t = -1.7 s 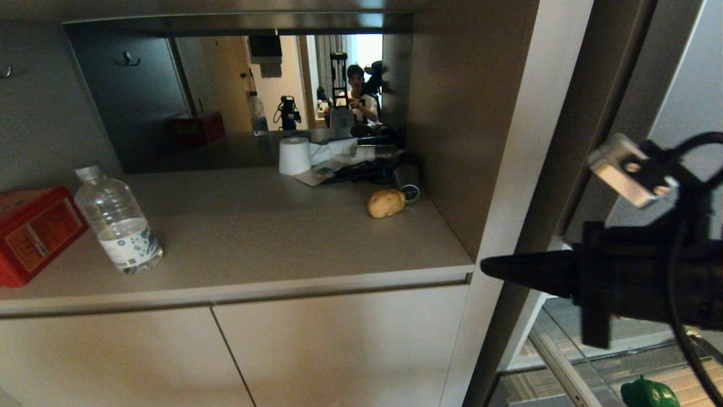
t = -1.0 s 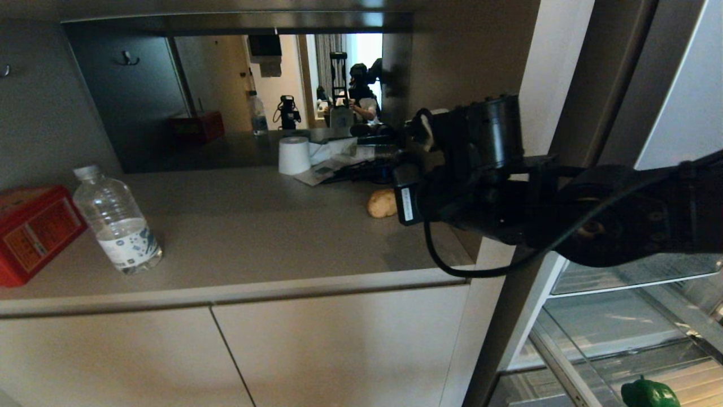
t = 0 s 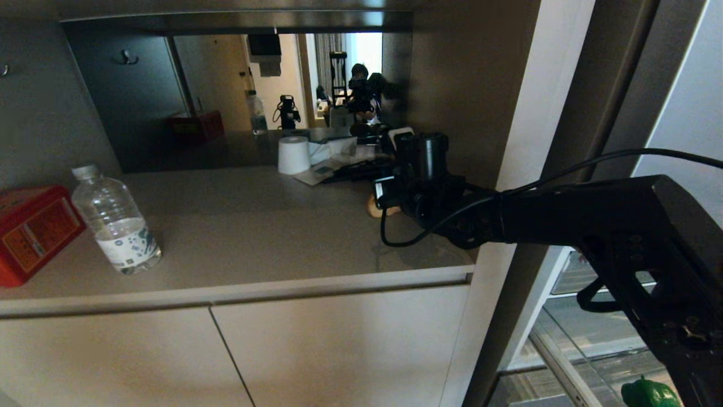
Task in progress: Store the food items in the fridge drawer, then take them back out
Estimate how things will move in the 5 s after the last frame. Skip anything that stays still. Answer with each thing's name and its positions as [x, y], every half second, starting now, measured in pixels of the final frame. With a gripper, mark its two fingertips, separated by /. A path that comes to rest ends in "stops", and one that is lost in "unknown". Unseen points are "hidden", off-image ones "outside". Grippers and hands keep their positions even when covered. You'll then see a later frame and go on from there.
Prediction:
potato: [386, 202] [386, 202] [386, 202] [385, 202] [384, 201] [383, 201] [386, 198] [396, 203] [466, 258] [621, 372] [664, 390]
robot's right gripper: [382, 177]/[400, 173] [375, 181]/[408, 174] [368, 183]/[405, 174] [365, 194]/[404, 184] [367, 208]/[405, 197] [369, 210]/[403, 200] [373, 204]/[401, 196] [376, 211]/[406, 202] [411, 247]/[447, 228] [595, 406]/[627, 362] outside

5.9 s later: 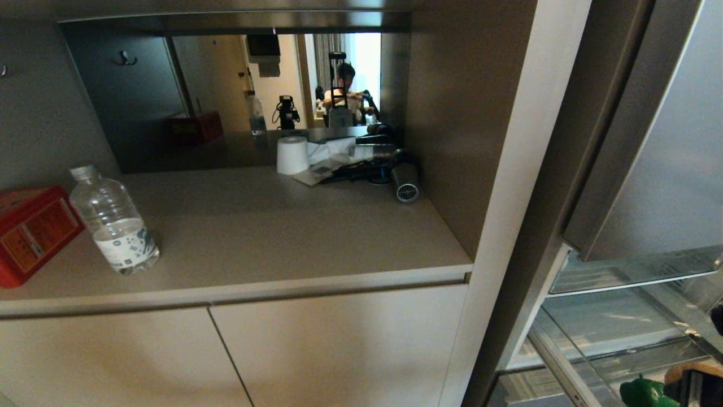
potato: [691, 381] [675, 363] [662, 339] [604, 350] [591, 315] [590, 309] [590, 309] [590, 307] [590, 299] [580, 285] [577, 284]
green bell pepper: [650, 397] [650, 397] [650, 397] [650, 397] [651, 398] [651, 398] [651, 398] [651, 397] [650, 388] [634, 368] [630, 366]
clear plastic fridge drawer: [642, 360] [642, 360] [642, 360] [642, 360] [642, 360] [642, 360] [642, 360] [642, 358] [643, 352] [632, 338] [629, 337]
robot's right gripper: [671, 389]/outside [641, 365]/[702, 392] [641, 345]/[709, 371] [631, 338]/[706, 367] [661, 355]/[708, 371] [720, 391]/[721, 391] outside outside stops

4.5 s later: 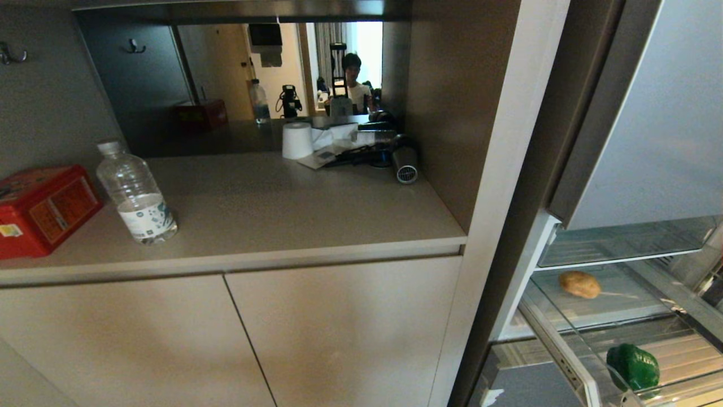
potato: [580, 284] [572, 282] [489, 259] [412, 247] stops
green bell pepper: [633, 366] [625, 364] [537, 324] [454, 301] stops
clear plastic fridge drawer: [631, 337] [624, 335] [544, 301] [457, 278] stops
grey fridge door: [717, 291] [714, 289] [673, 269] [613, 256] stops
robot's right gripper: outside outside outside outside outside outside outside [682, 339]/[683, 340] [612, 325]/[612, 326] [571, 312]/[572, 313] [545, 296]/[546, 296]

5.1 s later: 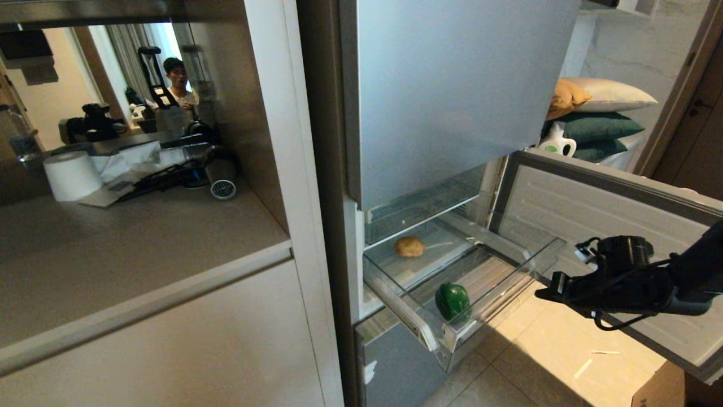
potato: [409, 246] [404, 243] [393, 234] [380, 223] hidden hidden hidden hidden hidden hidden hidden
green bell pepper: [452, 300] [444, 294] [426, 280] [398, 258] [390, 251] stops
clear plastic fridge drawer: [454, 277] [449, 273] [440, 263] [426, 249] [420, 243] stops
robot's right gripper: [538, 291]/[539, 292] [514, 272]/[514, 273] [493, 255]/[493, 255] [481, 241]/[482, 241] [485, 252]/[486, 252] [477, 246]/[477, 247] [467, 248]/[467, 249] [466, 232]/[466, 232] [494, 237]/[495, 237] [671, 166]/[672, 166] outside

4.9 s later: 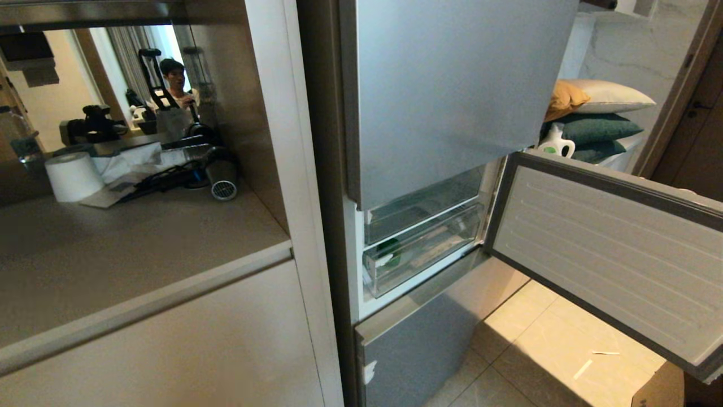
grey fridge door: [612, 256] [612, 256] [612, 256] [612, 256] [612, 256] [612, 260] [609, 270] [600, 285] [562, 297] [509, 292] [468, 276]
robot's right gripper: outside outside outside outside outside outside outside outside [670, 325]/[670, 325] [577, 283]/[577, 283] [497, 238]/[497, 238]

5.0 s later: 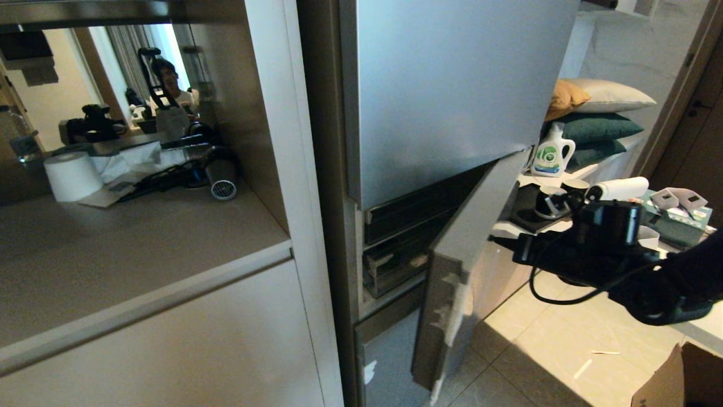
grey fridge door: [468, 276] [438, 243] stops
robot's right gripper: [497, 238]/[497, 238] [461, 243]/[462, 243] [520, 262]/[521, 262] [691, 319]/[693, 319] outside outside stops

